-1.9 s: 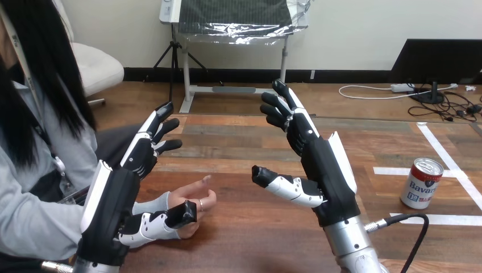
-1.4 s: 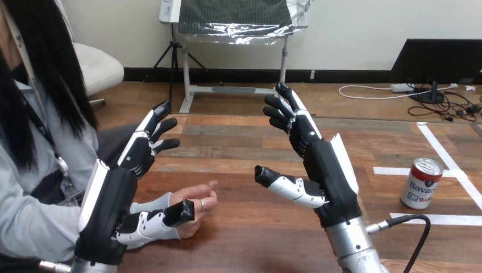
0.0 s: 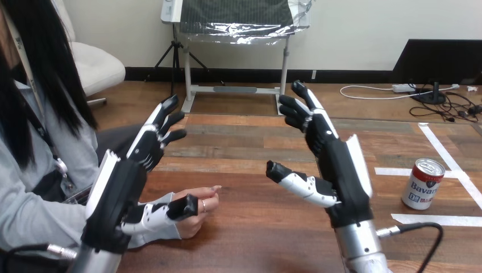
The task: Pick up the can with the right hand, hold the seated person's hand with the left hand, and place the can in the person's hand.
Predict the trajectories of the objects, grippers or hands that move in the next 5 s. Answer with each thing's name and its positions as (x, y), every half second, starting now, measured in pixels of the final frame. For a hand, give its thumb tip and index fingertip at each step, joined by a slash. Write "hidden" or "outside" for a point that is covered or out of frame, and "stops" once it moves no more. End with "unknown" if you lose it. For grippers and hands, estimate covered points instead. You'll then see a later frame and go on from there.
left robot hand: (196, 204)/(176, 97) (205, 199)/(186, 89) (212, 195)/(195, 83) (215, 196)/(197, 84) (214, 195)/(196, 82) (213, 194)/(195, 81) (211, 193)/(190, 79) (206, 192)/(185, 76) (204, 192)/(182, 76) stops
right robot hand: (268, 168)/(294, 82) (300, 155)/(335, 68) (331, 142)/(375, 56) (353, 135)/(409, 51) (375, 130)/(438, 54) (393, 127)/(462, 57) (405, 125)/(476, 63) (415, 124)/(481, 70) (415, 132)/(481, 88) (416, 146)/(478, 117) (415, 158)/(472, 139)
human hand: (221, 187)/(217, 195) outside outside outside outside outside (79, 187)/(87, 204) (166, 183)/(169, 201) (185, 187)/(191, 206) (189, 179)/(195, 199) (194, 180)/(196, 197)

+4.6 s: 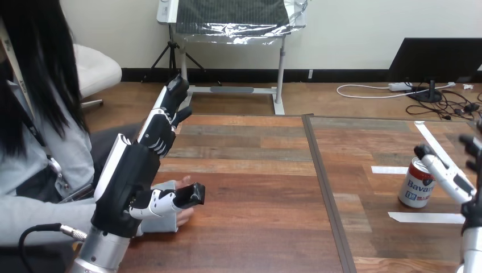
left robot hand: (203, 194)/(181, 75) (202, 195)/(181, 75) (201, 195)/(180, 74) (201, 196)/(179, 71) (201, 198)/(177, 70) (200, 198)/(176, 68) (198, 198)/(174, 68) (196, 201)/(172, 69) (194, 203)/(170, 71) (192, 206)/(169, 73) (192, 208)/(169, 73)
right robot hand: (416, 149)/(477, 123) (414, 161)/(471, 143) (410, 168)/(463, 155) (405, 174)/(455, 164) (404, 175)/(452, 165) (403, 174)/(450, 164) (402, 173)/(449, 164) (401, 173)/(447, 163) (400, 171)/(445, 162) (397, 170)/(443, 160) (390, 172)/(438, 158)
human hand: (190, 176)/(195, 197) (195, 181)/(196, 197) (197, 182)/(196, 197) (197, 183)/(196, 197) (198, 183)/(196, 197) (193, 180)/(195, 196) (190, 180)/(194, 197) (194, 182)/(195, 195) stops

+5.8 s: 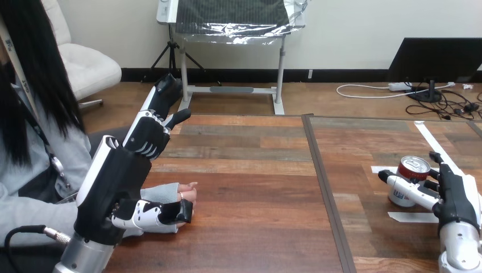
red and white Bavaria can: (409, 182) (408, 184) (405, 189) (405, 190) (404, 188) (402, 183) (395, 175) (388, 162) (379, 154) (373, 145) (365, 133)
left robot hand: (191, 211)/(170, 75) (189, 215)/(171, 75) (186, 213)/(169, 74) (187, 216)/(169, 74) (187, 216)/(170, 74) (190, 216)/(174, 74) (199, 215)/(182, 78) (216, 218)/(195, 87) (216, 217)/(197, 90) (206, 219)/(193, 97) (195, 221)/(190, 106)
right robot hand: (380, 174)/(431, 155) (385, 173)/(419, 156) (387, 170)/(415, 161) (389, 168)/(417, 163) (389, 167)/(417, 161) (386, 162)/(413, 156) (378, 156)/(406, 147) (370, 145)/(398, 133) (361, 138)/(388, 124) (354, 131)/(382, 114) (346, 121)/(374, 102)

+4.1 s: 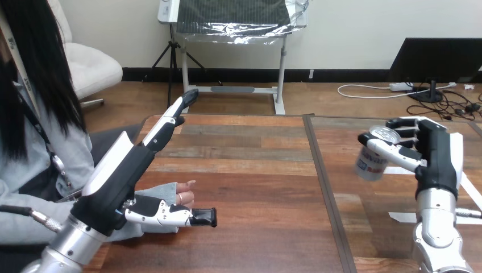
red and white Bavaria can: (377, 153) (372, 143) (363, 131) (352, 127) (346, 129) (344, 132) (344, 131) (343, 129) (343, 129) (344, 130) (346, 135)
left robot hand: (215, 217)/(197, 90) (204, 219)/(192, 99) (193, 222)/(190, 108) (179, 216)/(183, 106) (166, 214)/(182, 113) (159, 223)/(182, 135) (153, 236)/(181, 158) (146, 245)/(177, 174) (141, 252)/(171, 184) (136, 259)/(163, 192) (135, 256)/(156, 192)
right robot hand: (359, 137)/(386, 123) (353, 129)/(381, 112) (344, 119)/(372, 99) (334, 115)/(361, 94) (328, 119)/(354, 96) (327, 122)/(352, 98) (326, 123)/(351, 98) (326, 121)/(350, 96) (325, 122)/(349, 95) (325, 124)/(349, 96) (327, 127)/(352, 100)
human hand: (196, 181)/(194, 195) (195, 182)/(193, 195) (196, 182)/(193, 195) (197, 181)/(195, 195) (198, 181)/(195, 195) (197, 181)/(195, 195) (197, 182)/(195, 195) (200, 188)/(196, 200) (205, 196)/(200, 207) (212, 203)/(206, 213) (216, 203)/(208, 213)

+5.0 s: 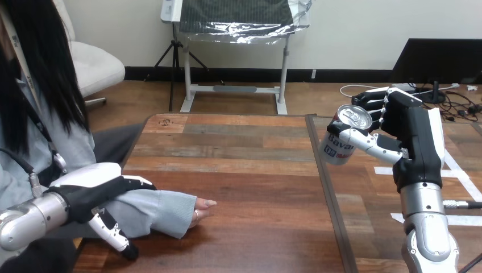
red and white Bavaria can: (346, 135) (345, 134) (341, 135) (335, 146) (330, 162) (318, 171) (305, 177) (290, 180) (275, 183) (265, 186) (258, 187)
left robot hand: (135, 256)/(156, 192) (136, 249)/(151, 189) (140, 244)/(147, 187) (144, 240)/(147, 184) (146, 238)/(149, 184) (150, 237)/(152, 184) (155, 235)/(155, 183) (159, 236)/(160, 184) (165, 234)/(167, 182) (172, 229)/(175, 178) (178, 229)/(180, 175)
right robot hand: (327, 127)/(352, 100) (326, 127)/(351, 100) (324, 129)/(347, 101) (319, 139)/(340, 111) (315, 154)/(334, 128) (303, 163)/(321, 137) (289, 170)/(306, 143) (274, 174)/(290, 146) (259, 177)/(275, 148) (249, 179)/(264, 150) (240, 182)/(255, 152)
human hand: (216, 203)/(208, 213) (219, 201)/(211, 212) (222, 201)/(212, 211) (225, 199)/(215, 209) (225, 198)/(215, 208) (225, 198)/(218, 208) (226, 196)/(220, 208) (229, 188)/(233, 210) (232, 176)/(252, 217) (238, 174)/(262, 217) (244, 175)/(270, 217)

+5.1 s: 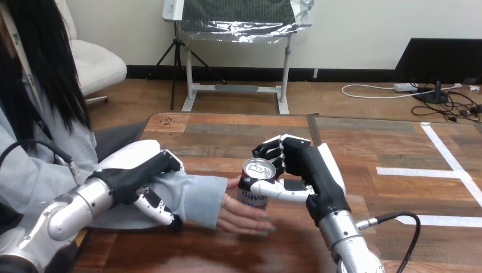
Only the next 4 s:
red and white Bavaria can: (256, 187) (251, 189) (248, 186) (248, 183) (249, 180) (252, 174) (253, 171) (240, 177) (227, 183)
left robot hand: (179, 229)/(182, 175) (186, 224)/(188, 171) (191, 221)/(193, 167) (194, 220)/(194, 166) (195, 218)/(196, 163) (198, 212)/(202, 158) (204, 206)/(211, 148) (210, 198)/(209, 127) (217, 190)/(206, 106)
right robot hand: (239, 183)/(253, 152) (232, 186)/(246, 154) (228, 182)/(242, 150) (228, 179)/(242, 148) (230, 176)/(245, 144) (232, 171)/(247, 136) (233, 171)/(248, 121) (239, 165)/(262, 109) (246, 159)/(275, 97)
human hand: (246, 176)/(271, 217) (246, 173)/(279, 206) (242, 172)/(269, 197) (242, 170)/(267, 194) (244, 167)/(268, 191) (245, 161)/(270, 187) (245, 158)/(268, 182) (233, 165)/(256, 185) (220, 173)/(245, 188)

